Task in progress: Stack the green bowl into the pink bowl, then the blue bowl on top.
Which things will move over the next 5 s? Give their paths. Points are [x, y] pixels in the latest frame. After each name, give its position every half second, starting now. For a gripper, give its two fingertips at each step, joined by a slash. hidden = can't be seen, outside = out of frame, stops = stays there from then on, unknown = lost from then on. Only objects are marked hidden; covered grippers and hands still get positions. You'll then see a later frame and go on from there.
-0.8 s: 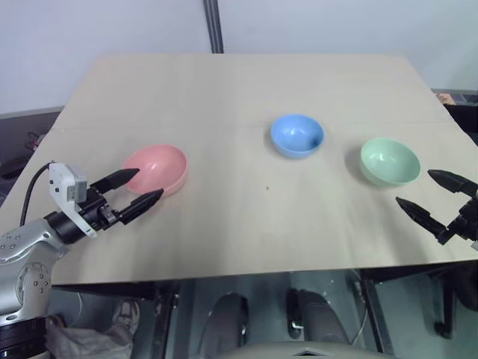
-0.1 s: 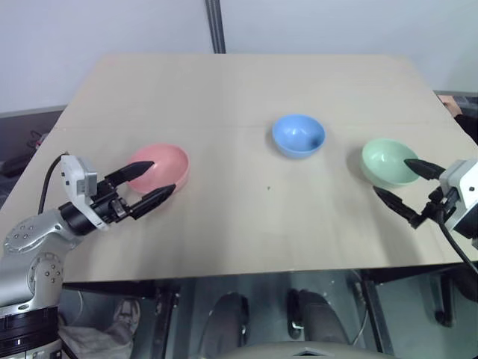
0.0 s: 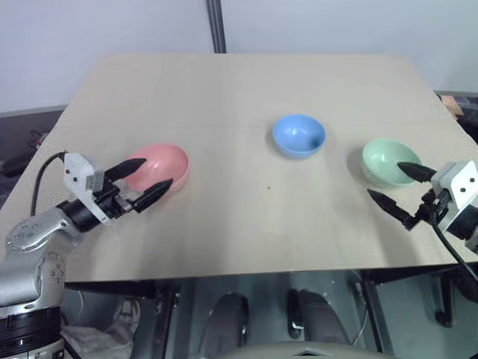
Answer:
pink bowl: [156, 171] [156, 171] [156, 171] [209, 166] [258, 170] [261, 172] stops
green bowl: [391, 162] [391, 162] [391, 162] [391, 162] [391, 162] [391, 162] [392, 161] [352, 156] [280, 160] [264, 170] [261, 170]
blue bowl: [297, 136] [297, 136] [297, 136] [297, 136] [297, 136] [297, 136] [297, 136] [297, 136] [297, 136] [295, 135] [281, 130]
left gripper: [146, 159]/[173, 179] [159, 173]/[190, 194] [164, 178]/[190, 200] [214, 183]/[228, 196] [255, 185]/[260, 197] [239, 163]/[247, 188] [226, 150]/[236, 183] [210, 150]/[222, 181] [193, 156]/[209, 182] [192, 164]/[205, 193] [185, 170]/[198, 199]
right gripper: [397, 164]/[367, 189] [350, 179]/[332, 218] [337, 170]/[320, 209] [346, 173]/[327, 209] [358, 172]/[335, 204] [372, 164]/[347, 189] [378, 162]/[358, 177] [337, 172]/[327, 178] [275, 169]/[266, 187] [271, 139]/[263, 170] [292, 135]/[287, 161]

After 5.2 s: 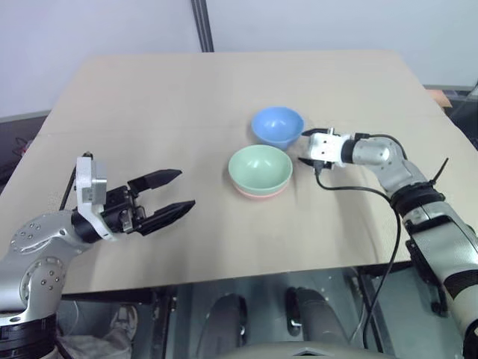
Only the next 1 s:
blue bowl: [276, 128] [276, 128] [294, 114]
right gripper: [301, 134]/[297, 158] [293, 125]/[291, 150] [293, 138]/[291, 142]

